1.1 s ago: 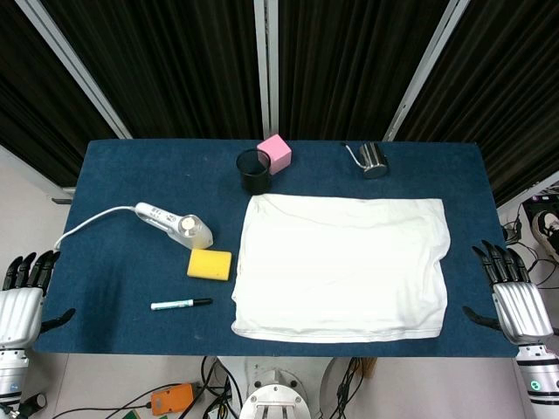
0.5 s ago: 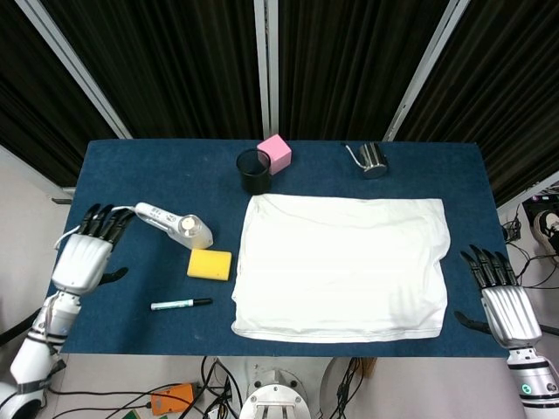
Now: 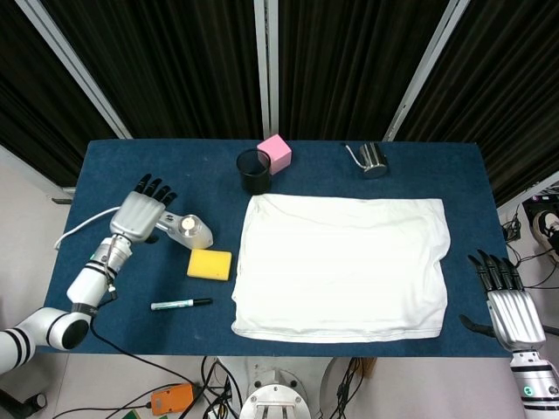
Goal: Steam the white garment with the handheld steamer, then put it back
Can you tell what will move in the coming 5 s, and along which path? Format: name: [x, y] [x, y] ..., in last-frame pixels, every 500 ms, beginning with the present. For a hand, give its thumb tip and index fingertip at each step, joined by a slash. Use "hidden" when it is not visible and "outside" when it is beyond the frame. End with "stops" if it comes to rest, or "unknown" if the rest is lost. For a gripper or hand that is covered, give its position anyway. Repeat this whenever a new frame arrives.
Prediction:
white handheld steamer: [178, 227] [178, 227] [178, 228] [178, 232] [176, 236] [189, 233] [243, 242] [282, 254] [279, 247] [255, 230] [275, 259]
left robot hand: [157, 238]/[176, 195] [159, 237]/[174, 201] [162, 241]/[175, 209] [165, 247]/[174, 216] [165, 250]/[170, 222] [176, 246]/[183, 219] [232, 251]/[243, 230] [271, 264]/[286, 244] [270, 258]/[282, 239] [247, 242]/[255, 221] [263, 271]/[276, 250]
right robot hand: [460, 316]/[468, 256] [459, 315]/[466, 255] [458, 314]/[465, 255] [459, 312]/[467, 254] [462, 312]/[471, 253] [454, 314]/[459, 255] [429, 330]/[418, 274] [417, 332]/[394, 286] stops

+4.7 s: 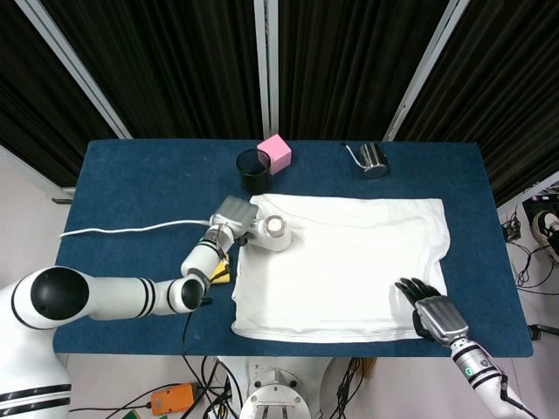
white handheld steamer: [253, 230] [289, 279] [273, 259] [229, 228] [276, 258] [281, 249] [241, 226] [203, 219] [180, 218] stops
left robot hand: [245, 243]/[253, 221] [274, 290]/[291, 269] [261, 271]/[276, 250] [222, 241]/[230, 219] [263, 269]/[277, 248] [270, 262]/[282, 240] [236, 240]/[241, 218] [198, 234]/[200, 211] [173, 236]/[175, 206] [151, 250]/[150, 207] [104, 274]/[91, 223]
right robot hand: [417, 330]/[396, 284] [418, 330]/[397, 284] [418, 328]/[397, 282] [418, 327]/[397, 281] [418, 328]/[397, 282] [421, 327]/[401, 282] [422, 326]/[402, 281] [426, 322]/[407, 275] [431, 318]/[413, 270] [442, 314]/[431, 264] [465, 310]/[468, 253]

